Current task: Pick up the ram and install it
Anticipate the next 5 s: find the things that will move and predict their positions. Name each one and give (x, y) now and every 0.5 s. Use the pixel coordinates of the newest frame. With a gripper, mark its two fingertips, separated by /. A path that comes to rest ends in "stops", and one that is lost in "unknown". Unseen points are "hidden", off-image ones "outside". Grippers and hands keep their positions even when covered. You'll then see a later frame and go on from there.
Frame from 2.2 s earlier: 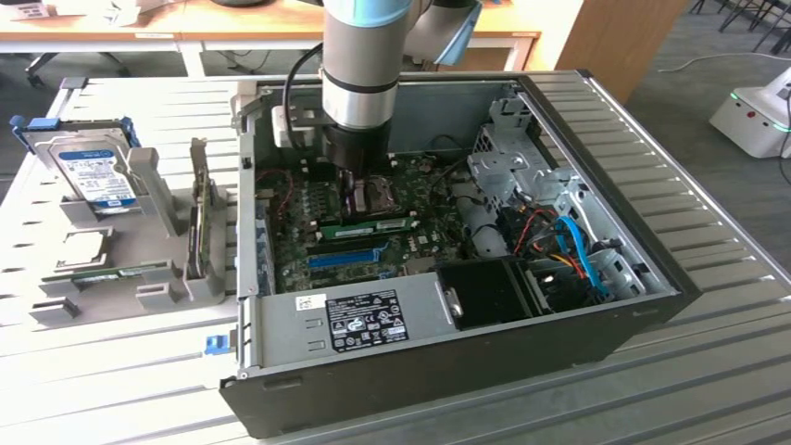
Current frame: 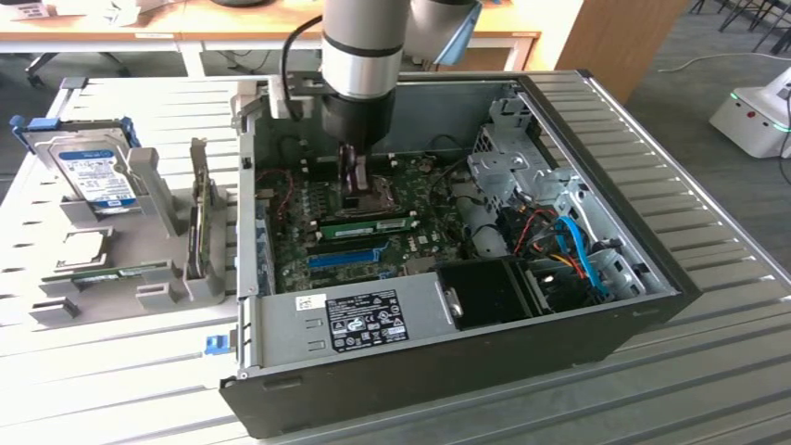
black robot gripper: (350, 208)/(350, 204) (350, 201)/(350, 197) (350, 194)/(350, 191) (350, 188)/(350, 184) (350, 182)/(350, 179) (350, 177)/(350, 173) (351, 172)/(351, 168) (354, 169)/(354, 166) (357, 168)/(357, 164) (360, 167)/(360, 163) (364, 165)/(364, 162)

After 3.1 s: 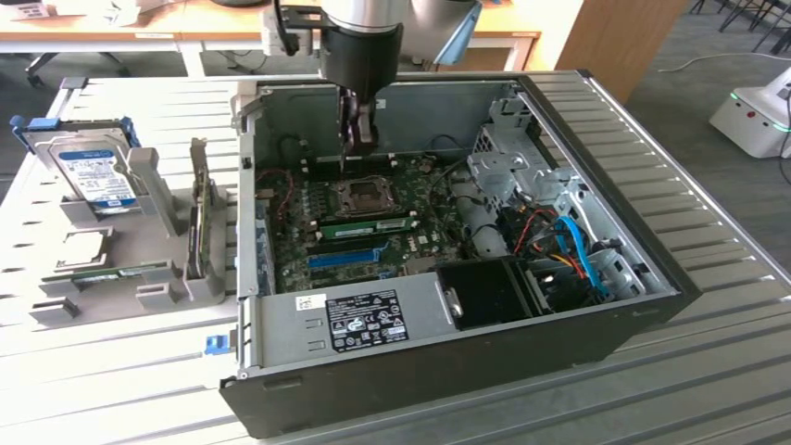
black robot gripper: (351, 171)/(351, 167) (354, 169)/(354, 165) (358, 168)/(358, 164) (361, 166)/(361, 163) (364, 165)/(364, 161) (370, 164)/(370, 160) (376, 164)/(376, 160) (383, 163)/(383, 160) stops

